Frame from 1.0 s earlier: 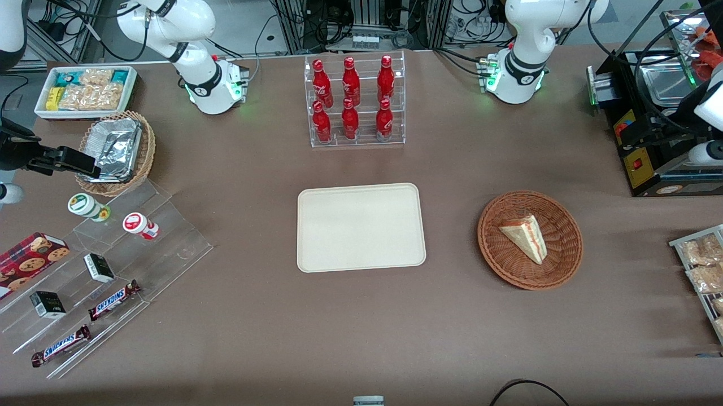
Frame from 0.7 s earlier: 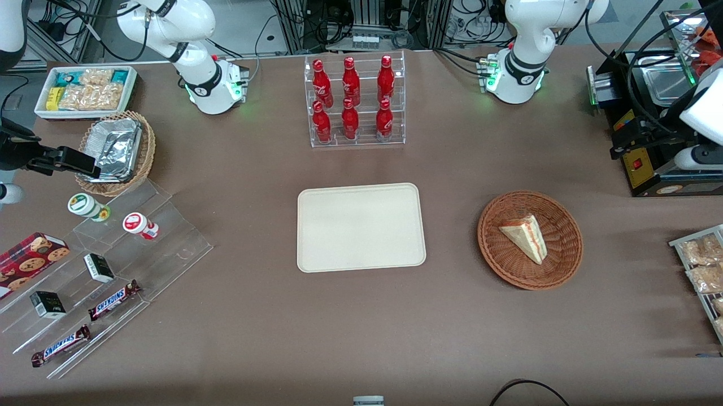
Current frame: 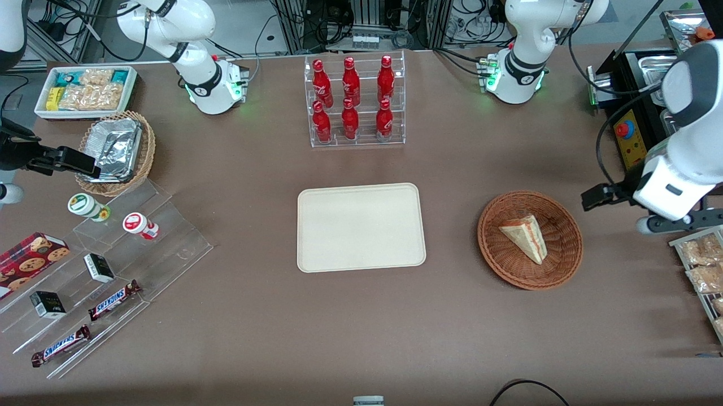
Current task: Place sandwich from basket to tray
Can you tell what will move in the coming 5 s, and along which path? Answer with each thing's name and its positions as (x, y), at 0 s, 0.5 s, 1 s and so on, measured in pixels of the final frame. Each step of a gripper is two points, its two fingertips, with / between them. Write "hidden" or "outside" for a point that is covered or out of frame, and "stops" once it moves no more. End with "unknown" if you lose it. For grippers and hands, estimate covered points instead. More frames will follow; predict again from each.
triangular sandwich: (525, 238) (525, 238) (525, 238) (525, 238) (525, 238) (525, 238) (517, 234) (508, 230) (476, 229) (420, 232) (385, 231)
gripper: (586, 206)/(628, 201) (554, 228)/(587, 214) (532, 239)/(559, 221) (525, 239)/(549, 222) (520, 242)/(543, 225) (518, 241)/(538, 226) (523, 236)/(531, 230) (536, 222)/(541, 219) (469, 212)/(475, 210) (411, 216)/(417, 216) (377, 217)/(382, 217)

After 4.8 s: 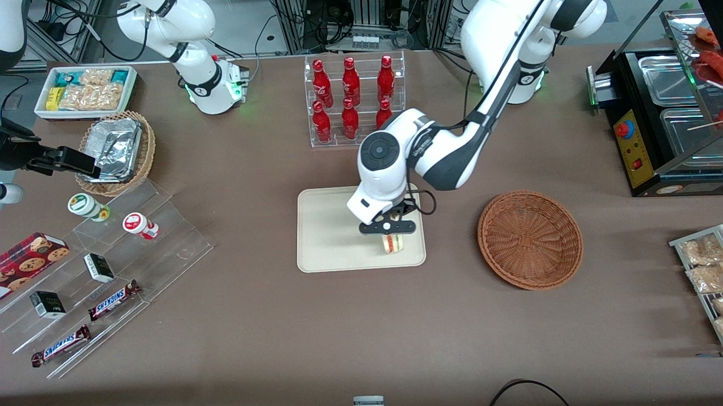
triangular sandwich: (391, 231) (377, 231) (365, 231) (360, 230) stops
gripper: (387, 217)/(392, 217) (366, 218)/(371, 219) (363, 223)/(368, 223) (359, 220)/(364, 220) (355, 219)/(364, 219) (341, 218)/(372, 220) (389, 217)/(427, 211) (479, 205)/(521, 196) (560, 186)/(607, 180) (608, 174)/(656, 170) (621, 164)/(671, 161)

